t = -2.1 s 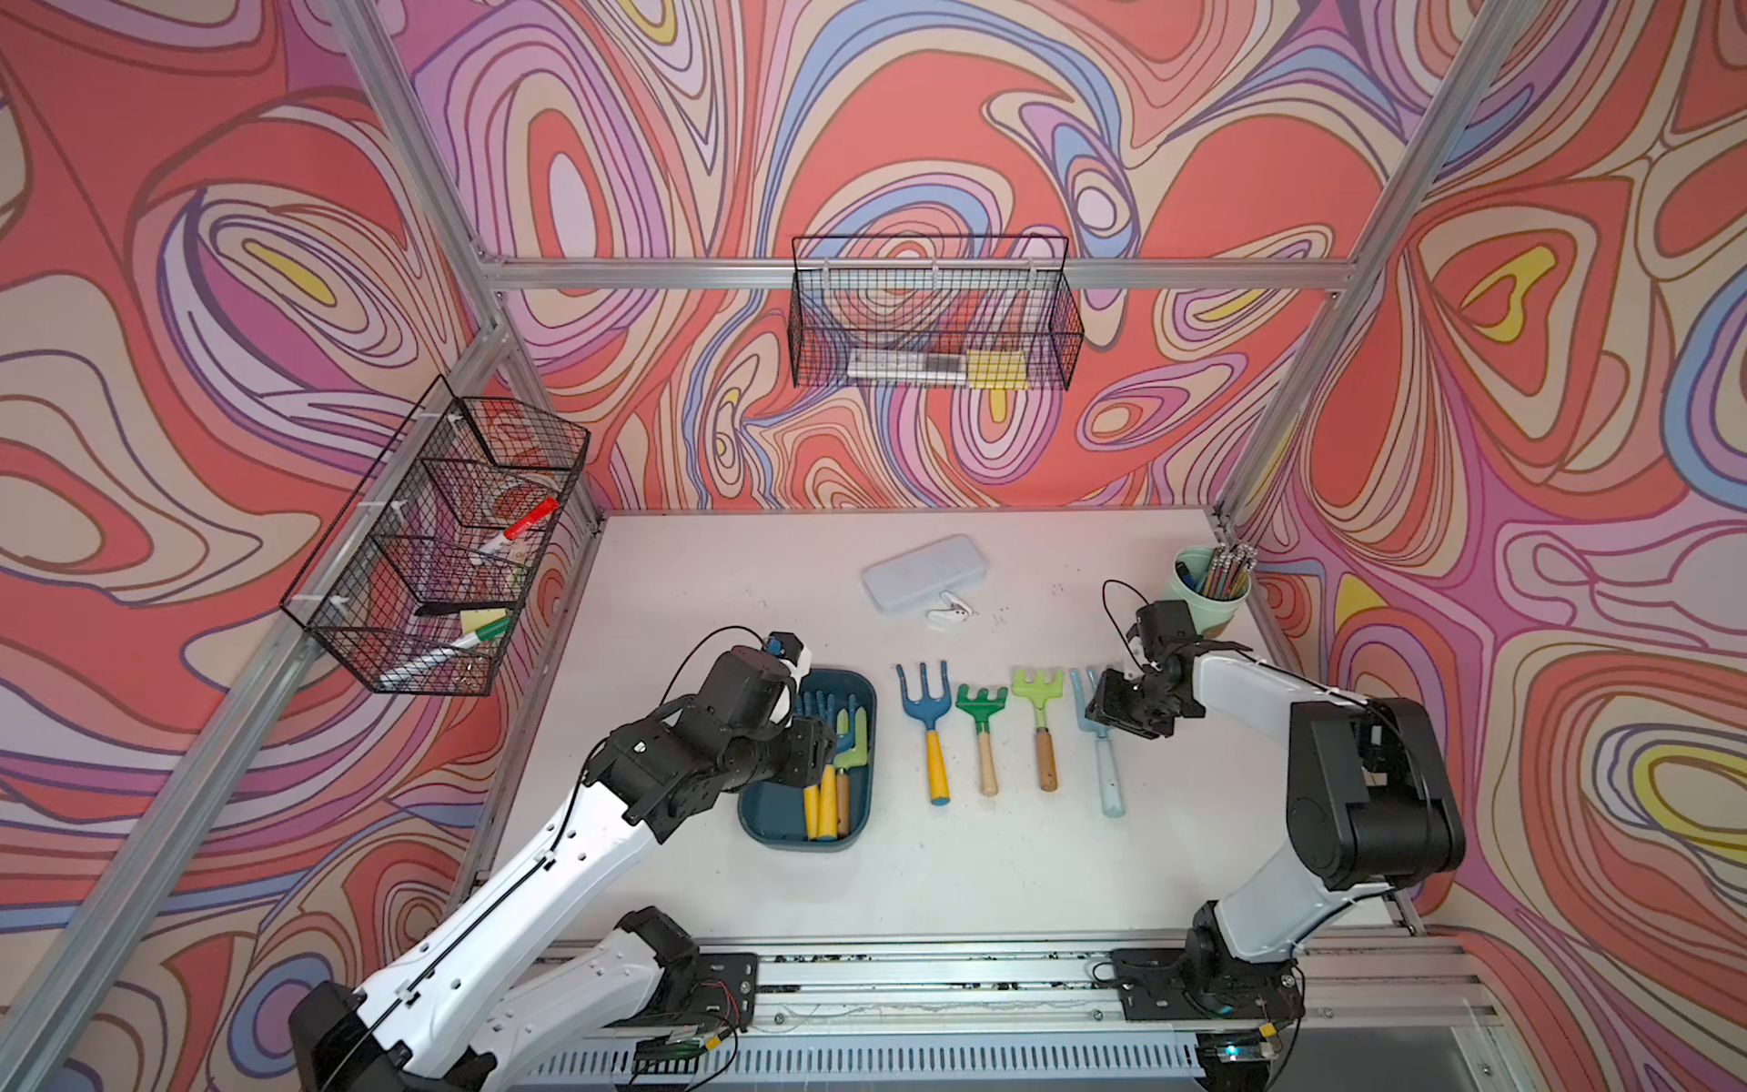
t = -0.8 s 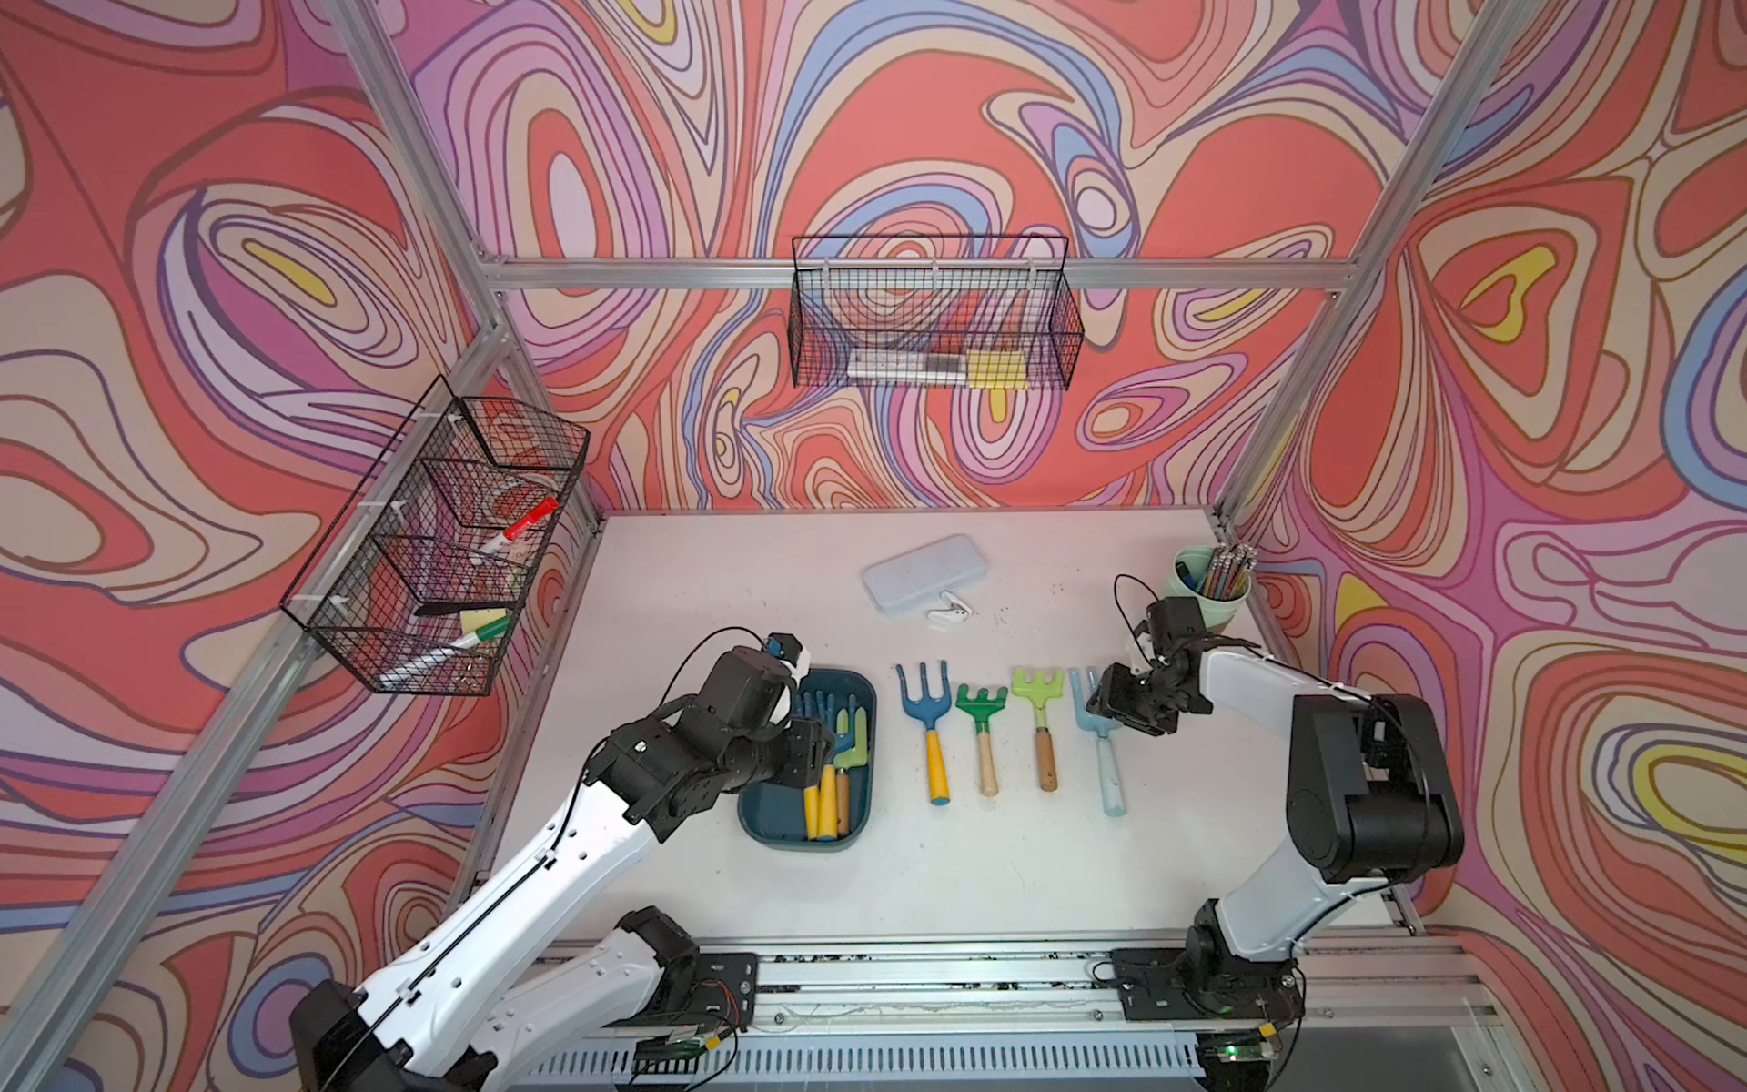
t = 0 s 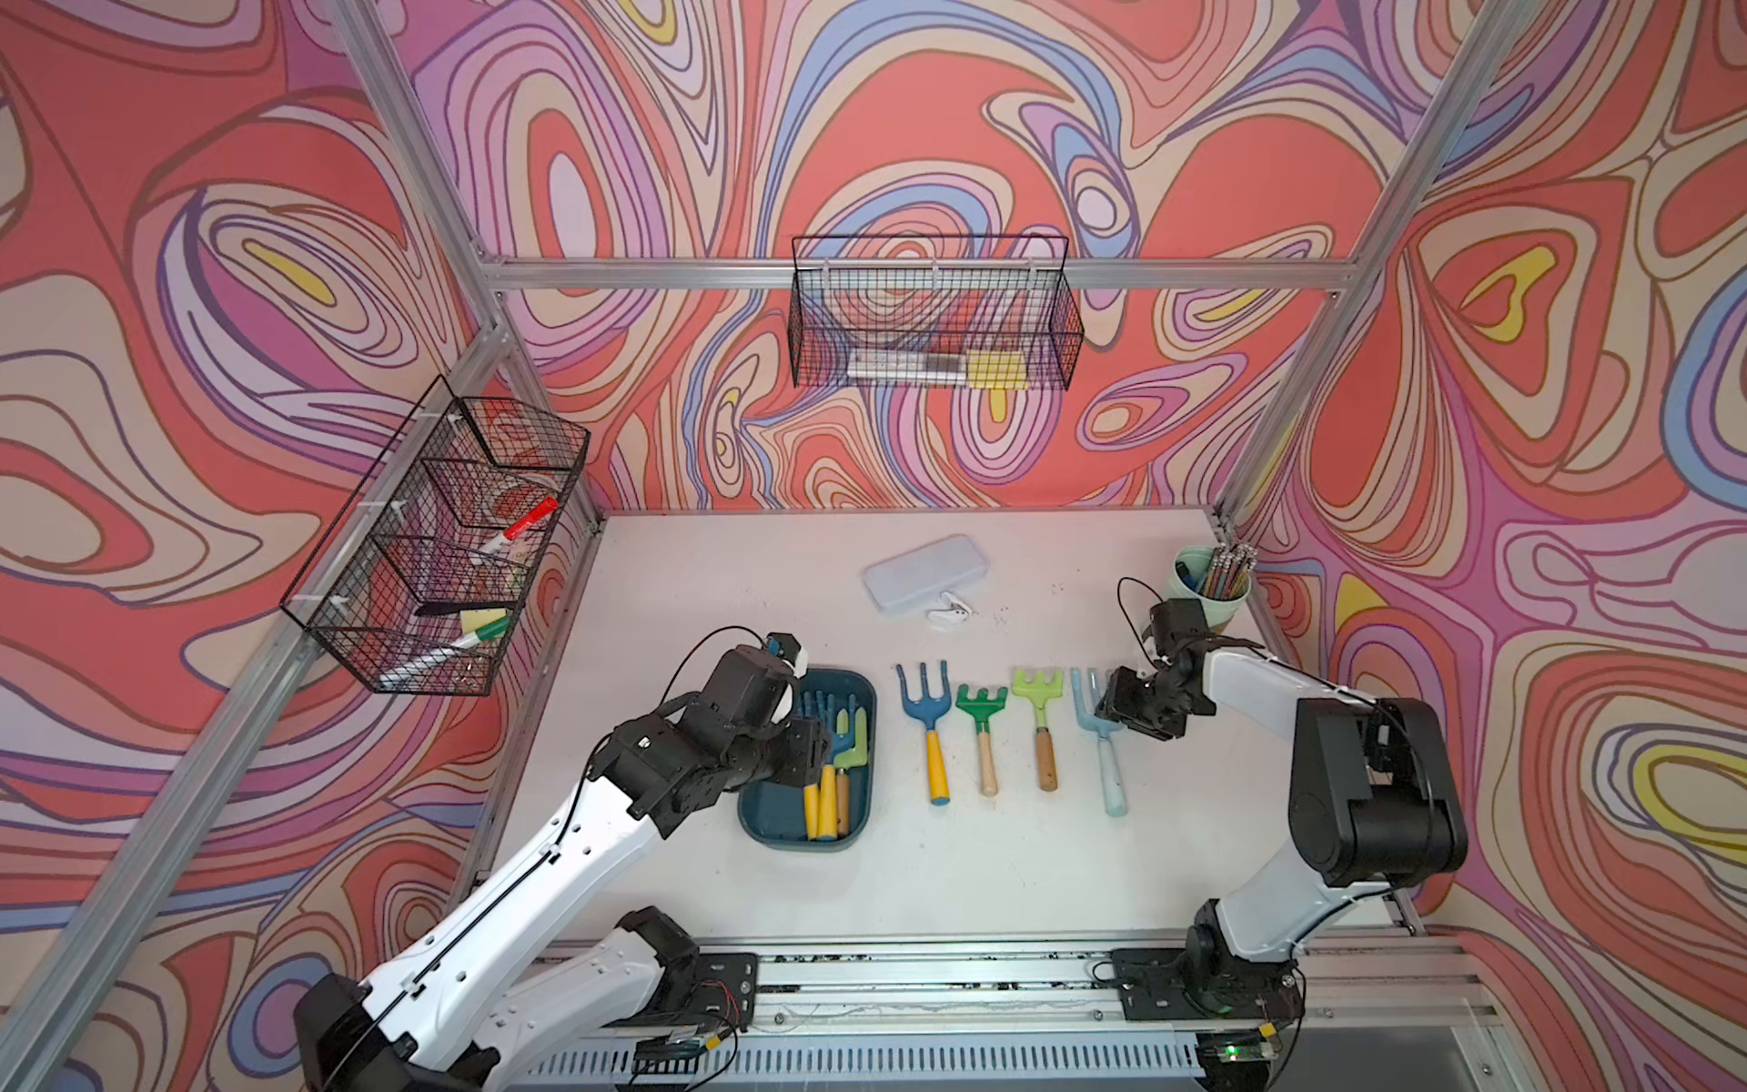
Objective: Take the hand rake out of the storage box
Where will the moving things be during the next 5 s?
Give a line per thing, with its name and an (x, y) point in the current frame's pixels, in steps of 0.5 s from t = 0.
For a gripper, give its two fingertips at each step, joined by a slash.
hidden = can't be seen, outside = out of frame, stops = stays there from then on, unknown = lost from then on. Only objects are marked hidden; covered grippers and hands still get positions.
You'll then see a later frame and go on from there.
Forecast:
blue rake with yellow handle: (830, 764) (830, 764) (830, 764) (827, 764) (826, 764) (823, 717) (844, 692) (948, 653) (1073, 618) (1154, 700) (1153, 717)
robot's left gripper: (794, 738)/(828, 743) (766, 754)/(800, 756) (791, 791)/(820, 792) (810, 798)/(838, 797) (813, 806)/(829, 805) (814, 759)/(831, 757) (840, 741)/(856, 739) (841, 737)/(865, 735) (805, 739)/(852, 734) (789, 746)/(836, 740) (784, 744)/(831, 737)
robot's right gripper: (1100, 713)/(1130, 726) (1096, 685)/(1128, 698) (1038, 690)/(1068, 698) (1031, 699)/(1060, 706) (1027, 700)/(1056, 707) (932, 700)/(960, 703) (836, 703)/(861, 706) (829, 689)/(837, 692) (1071, 607)/(1081, 614) (1144, 697)/(1157, 702) (1141, 721)/(1154, 725)

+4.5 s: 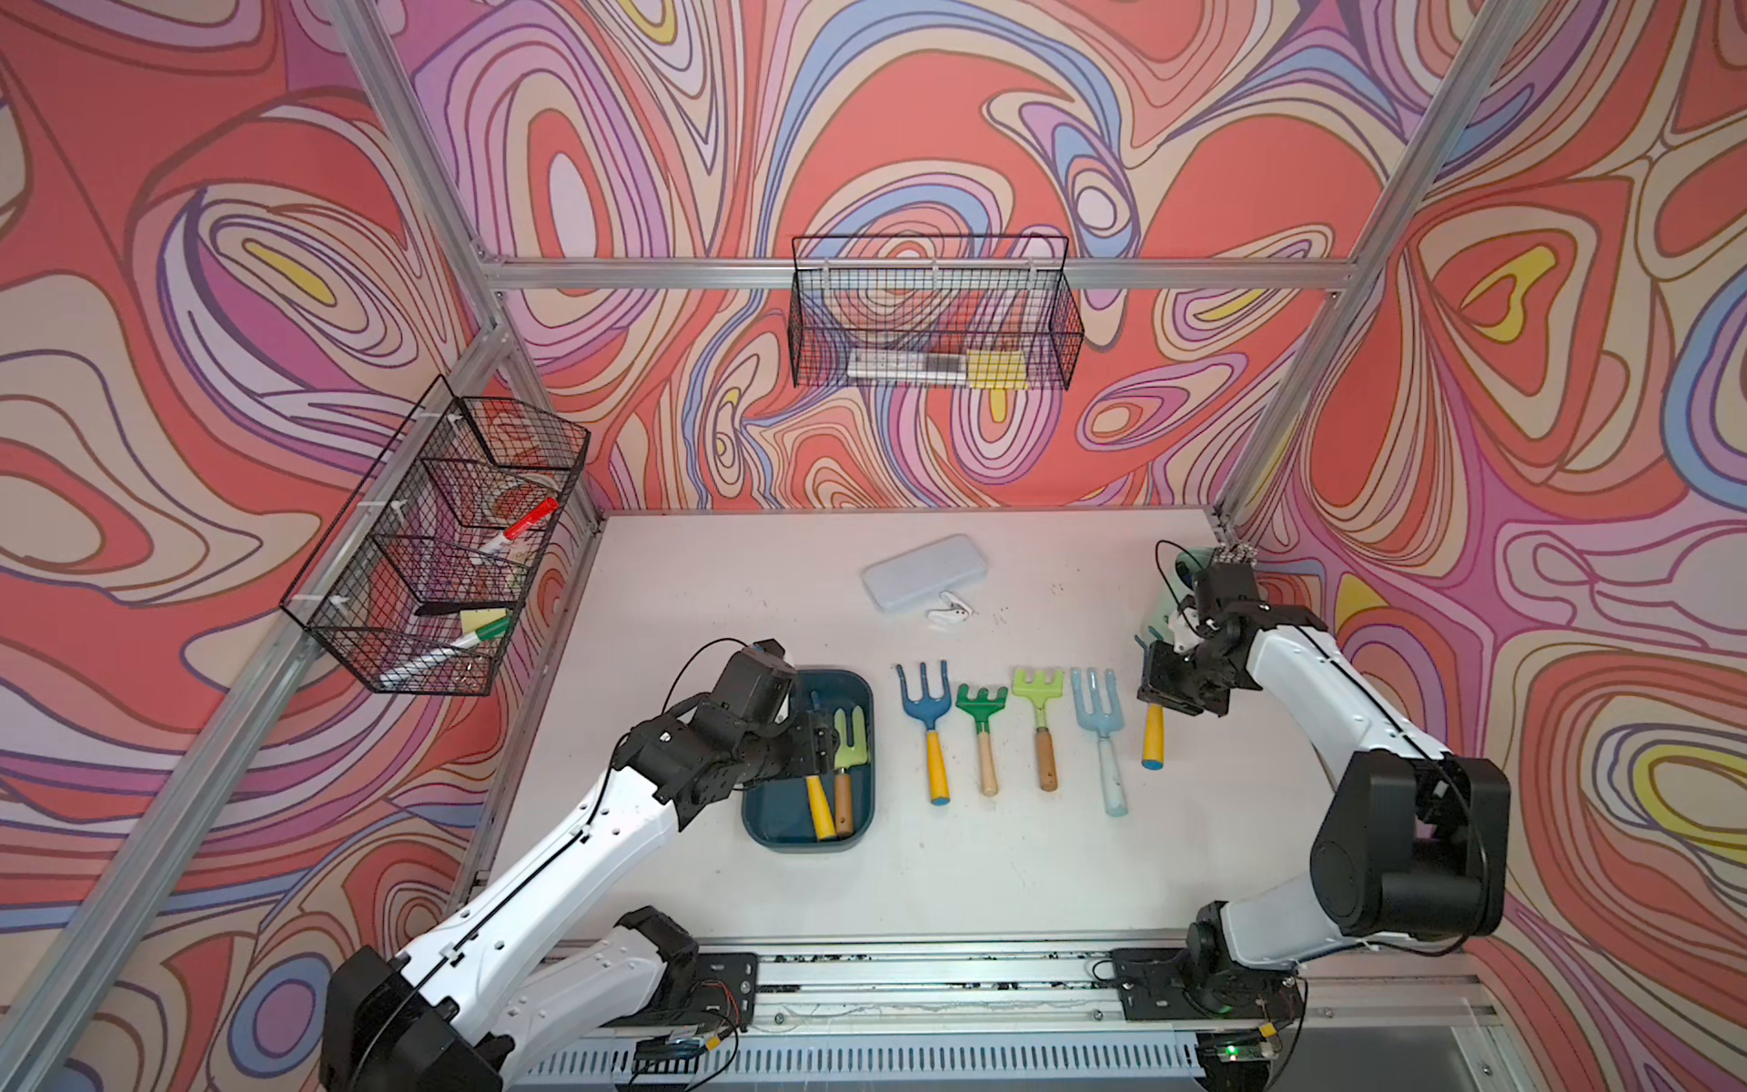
blue rake with yellow handle: (1155, 699) (1153, 716) (1150, 731) stops
robot's left gripper: (789, 747)/(837, 740) (784, 744)/(831, 737) (775, 742)/(822, 735) (775, 740)/(821, 733) (775, 736)/(821, 730) (772, 735)/(818, 729) (768, 731)/(814, 725) (766, 731)/(811, 725) (761, 735)/(808, 728) (761, 754)/(798, 745) (787, 753)/(818, 743)
robot's right gripper: (1142, 696)/(1155, 701) (1141, 720)/(1155, 724) (1143, 729)/(1157, 732) (1144, 737)/(1161, 742) (1143, 734)/(1165, 740) (1136, 753)/(1154, 758) (1147, 756)/(1164, 760) (1149, 756)/(1164, 758) (1145, 751)/(1169, 753) (1142, 664)/(1176, 668) (1025, 659)/(1056, 658)

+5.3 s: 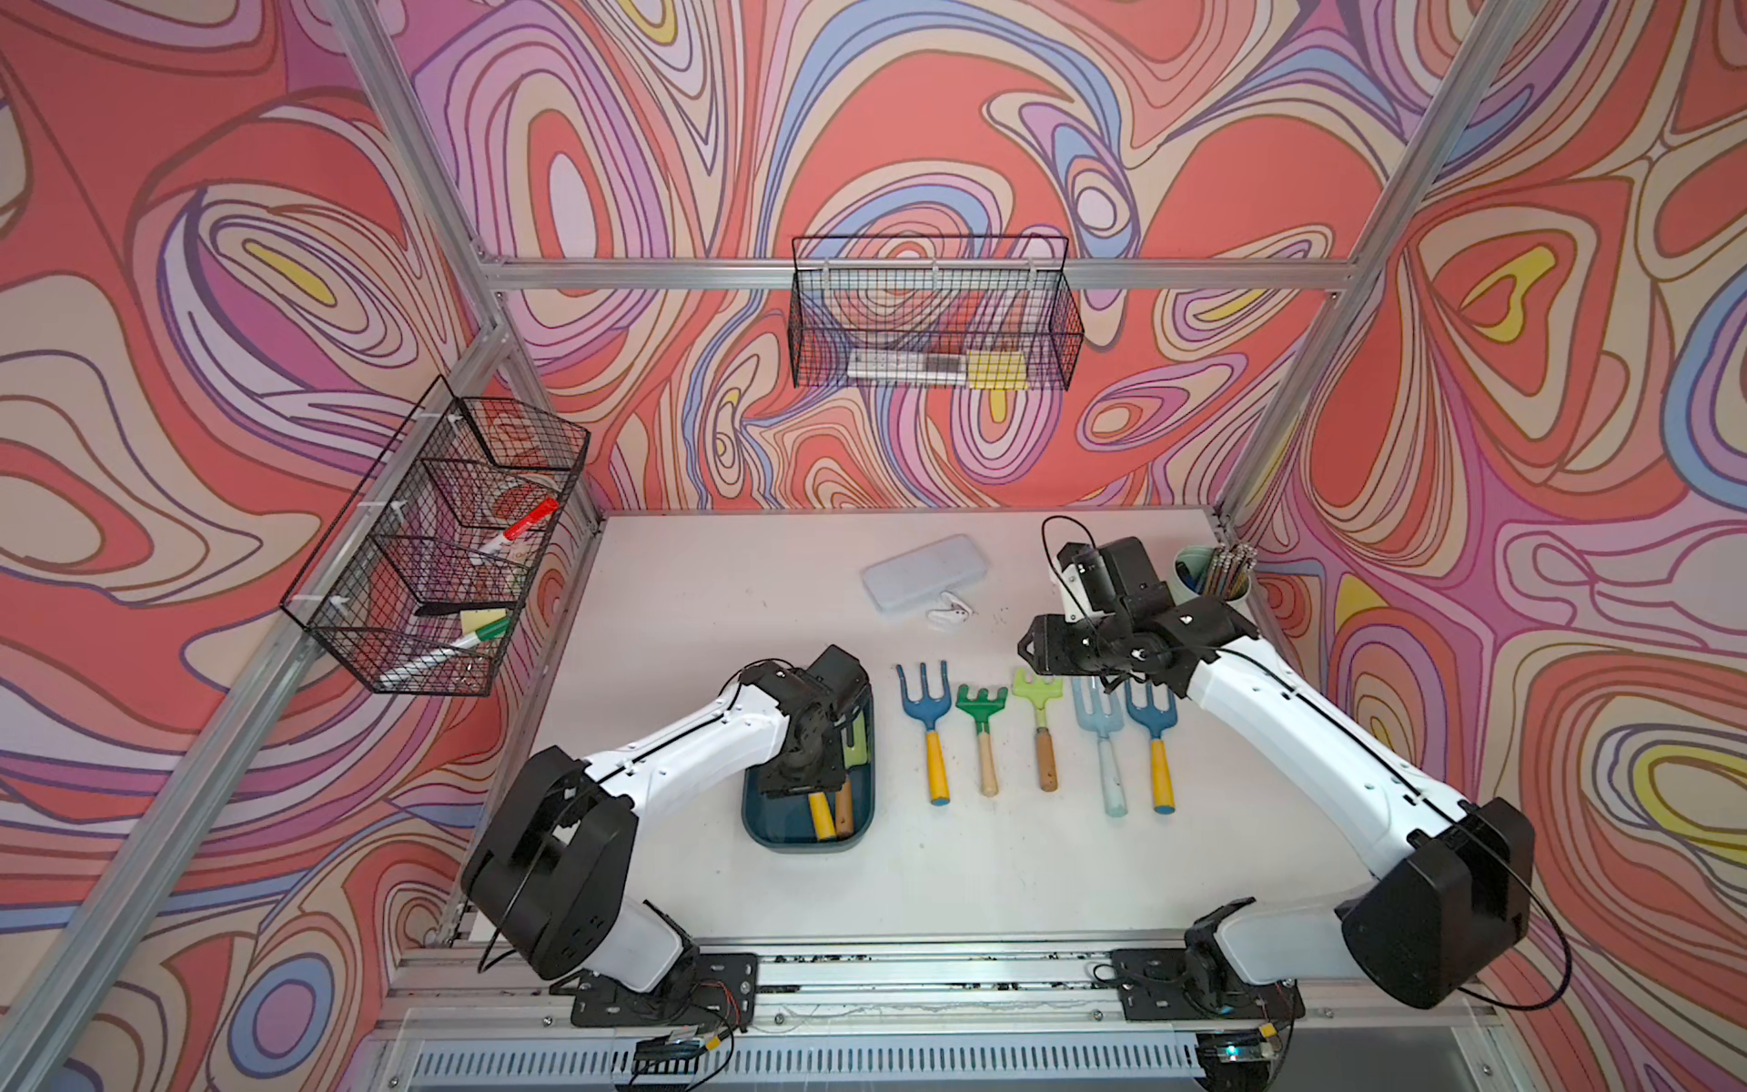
dark teal storage box: (808, 756) (815, 756) (818, 756) (815, 758) (776, 759) (735, 734) (731, 680) (729, 655) stops
blue rake with yellow handle: (811, 764) (820, 764) (822, 764) (813, 769) (769, 770) (730, 737) (733, 677) (740, 655) (783, 680) stops
lime fork with wooden handle: (843, 770) (850, 768) (854, 767) (850, 771) (810, 768) (770, 734) (764, 680) (761, 658) stops
robot's left gripper: (791, 788)/(824, 783) (787, 810)/(819, 805) (801, 789)/(833, 782) (806, 805)/(824, 801) (770, 804)/(785, 799) (719, 773)/(733, 766) (734, 704)/(748, 701) (730, 668)/(745, 665) (782, 711)/(797, 708) stops
robot's right gripper: (1022, 648)/(1053, 650) (1009, 647)/(1038, 649) (1003, 650)/(1032, 652) (999, 652)/(1028, 653) (991, 658)/(1019, 659) (962, 673)/(991, 672) (956, 675)/(984, 674) (947, 669)/(975, 669) (861, 592)/(886, 596) (810, 614)/(834, 617) (807, 624)/(822, 626)

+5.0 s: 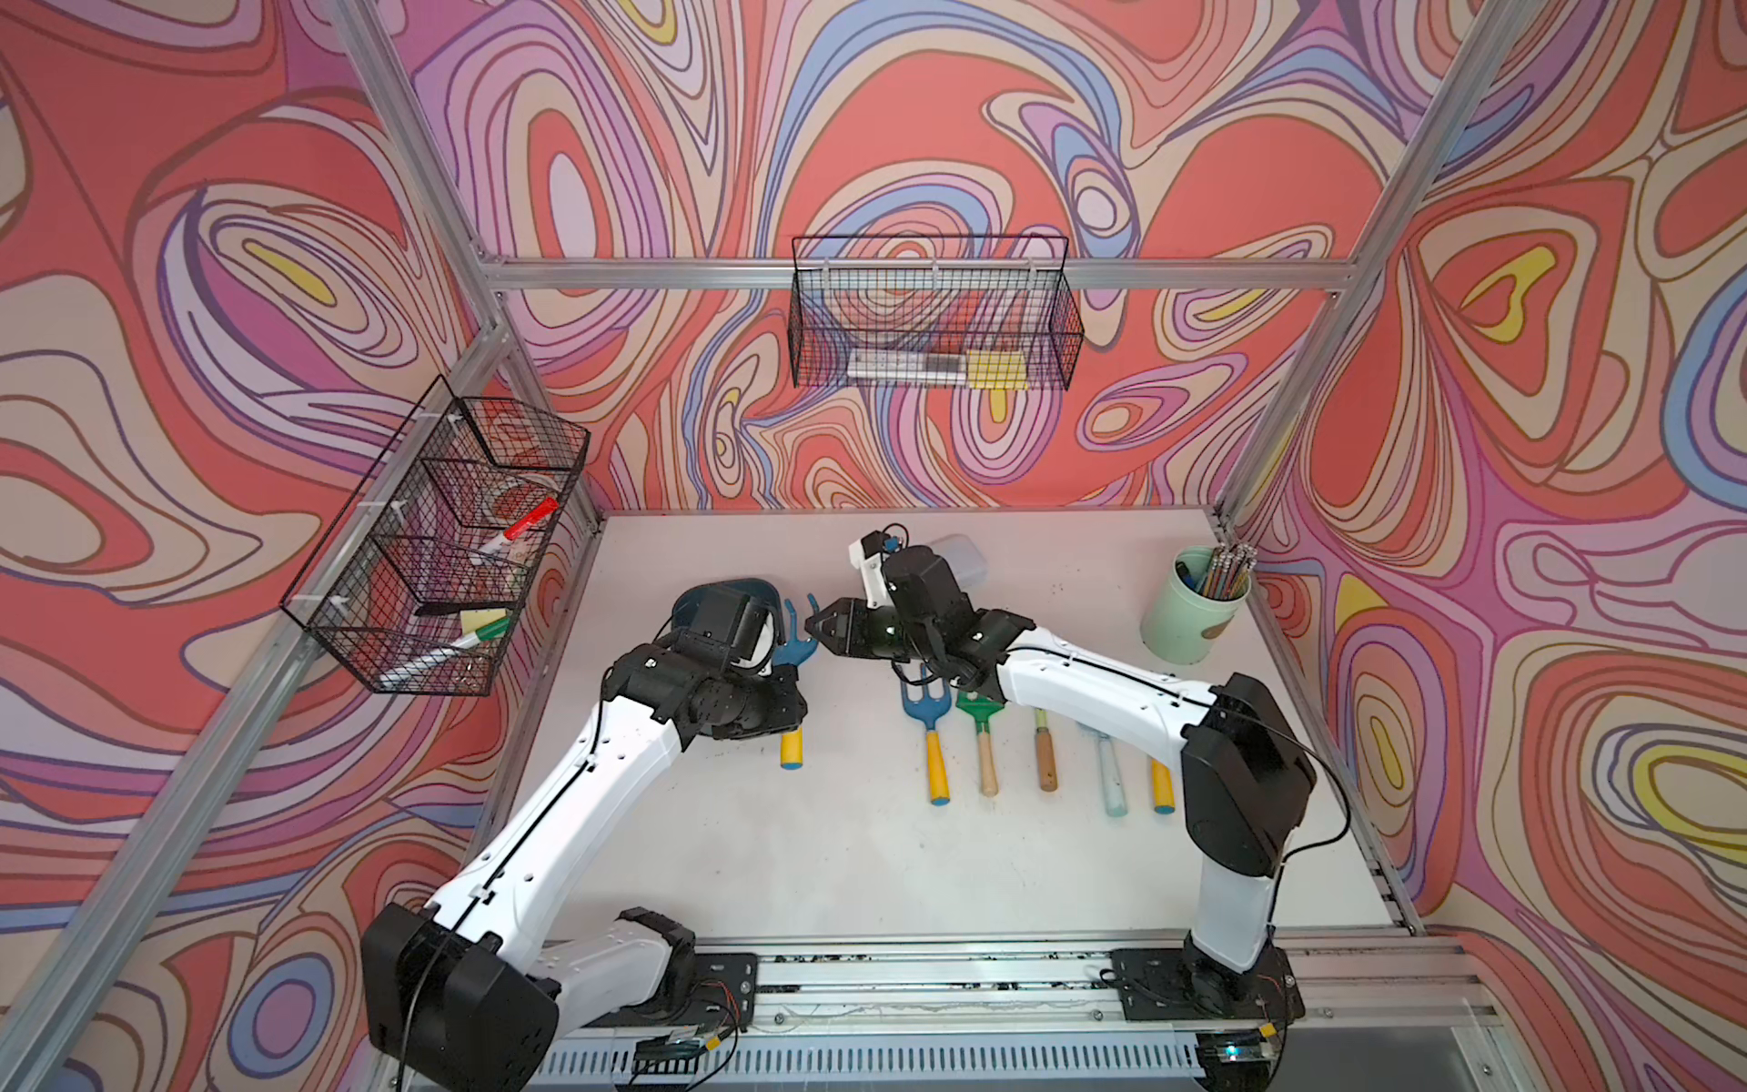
blue rake with yellow handle: (789, 682) (798, 678) (846, 668) (882, 663) (873, 672) (855, 681) (845, 682) (836, 704) (854, 743) (866, 749) (873, 735)
robot's left gripper: (791, 713)/(805, 710) (791, 713)/(805, 709) (775, 709)/(818, 699) (797, 663)/(816, 648) (817, 638)/(826, 628) (822, 641)/(829, 633) (825, 637)/(825, 636) (824, 653)/(825, 652) (859, 714)/(861, 713) (857, 716)/(859, 715) (865, 696)/(867, 695)
robot's right gripper: (807, 624)/(822, 626) (804, 624)/(808, 625) (840, 646)/(842, 647) (898, 608)/(899, 609) (889, 612)/(890, 613) (863, 624)/(864, 626) (852, 622)/(853, 624) (883, 618)/(900, 631) (971, 619)/(996, 629) (971, 645)/(996, 656) (968, 642)/(991, 653)

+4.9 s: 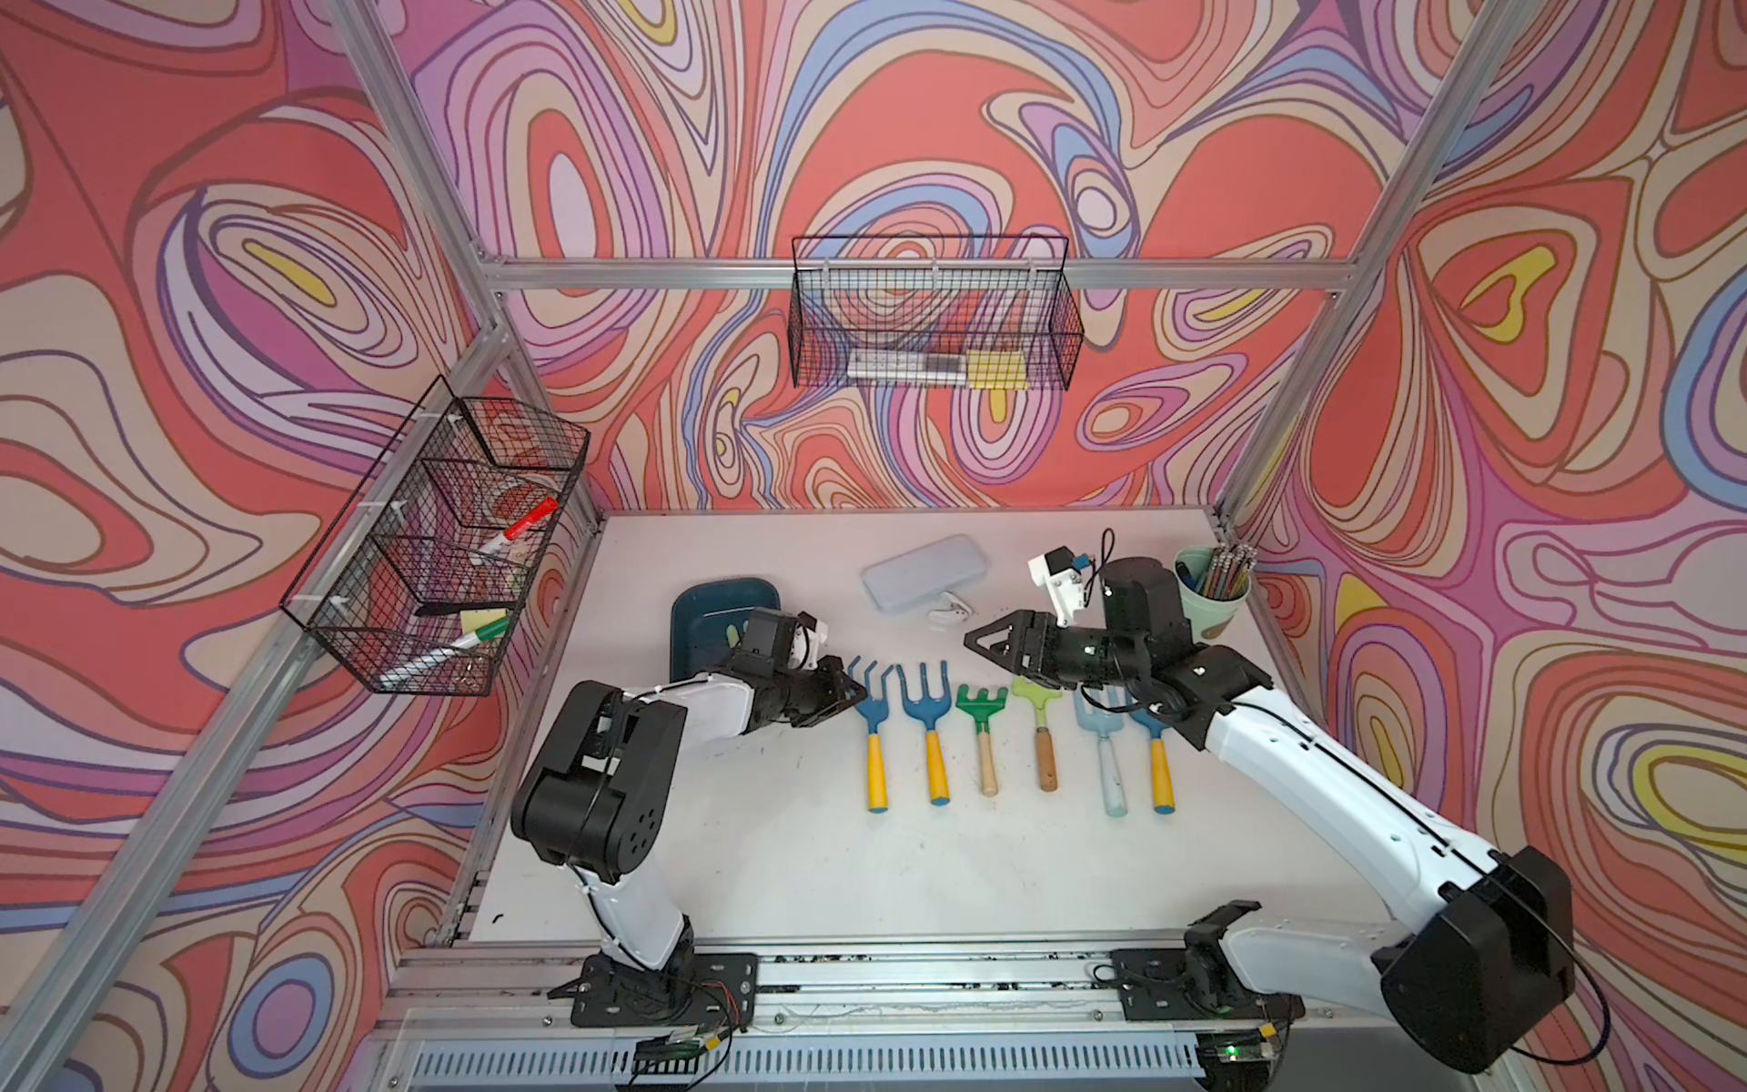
lime fork with wooden handle: (753, 663) (751, 663) (751, 663) (751, 663) (751, 663) (751, 663) (753, 663) (753, 663) (751, 661) (732, 640) (808, 645)
robot's left gripper: (865, 696)/(867, 695) (862, 705)/(866, 703) (858, 711)/(866, 706) (855, 710)/(869, 702) (846, 718)/(861, 710) (810, 651)/(831, 643) (741, 696)/(765, 687) (743, 702)/(766, 694) (745, 695)/(768, 687) (727, 677)/(741, 674) (809, 681)/(824, 680)
robot's right gripper: (968, 640)/(991, 651) (970, 644)/(992, 655) (970, 643)/(992, 654) (974, 641)/(995, 652) (975, 646)/(996, 657) (976, 647)/(998, 658) (946, 670)/(971, 679) (936, 667)/(960, 676) (916, 673)/(940, 681) stops

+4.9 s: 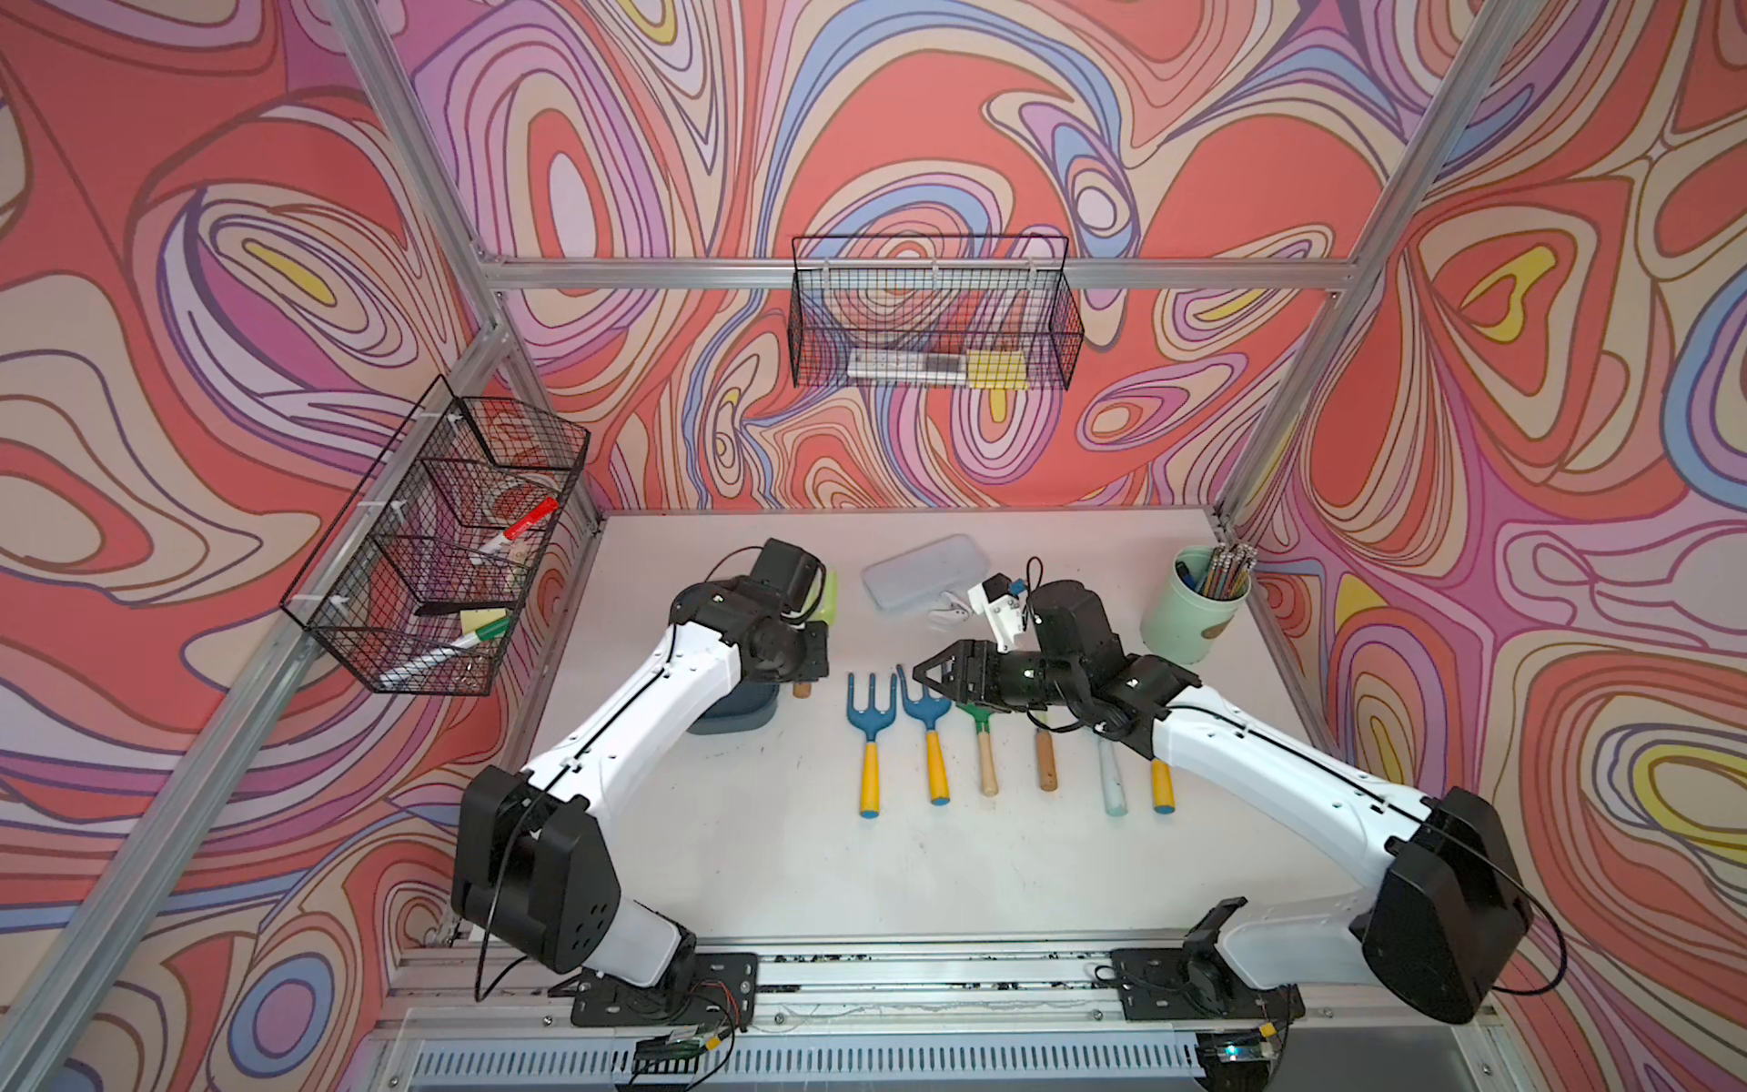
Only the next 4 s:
lime fork with wooden handle: (808, 636) (810, 702) (809, 734) stops
robot's left gripper: (798, 664)/(813, 663) (804, 752)/(819, 750) (801, 769)/(816, 768) (798, 774)/(819, 772) (778, 699)/(845, 696) (694, 669)/(761, 661) (660, 662)/(725, 655) stops
robot's right gripper: (917, 673)/(943, 680) (942, 648)/(970, 656) (942, 648)/(970, 657) (944, 649)/(971, 658) (995, 636)/(1054, 647) (1136, 655)/(1209, 670) (1107, 638)/(1174, 643) (1094, 648)/(1159, 647) (1094, 628)/(1159, 628)

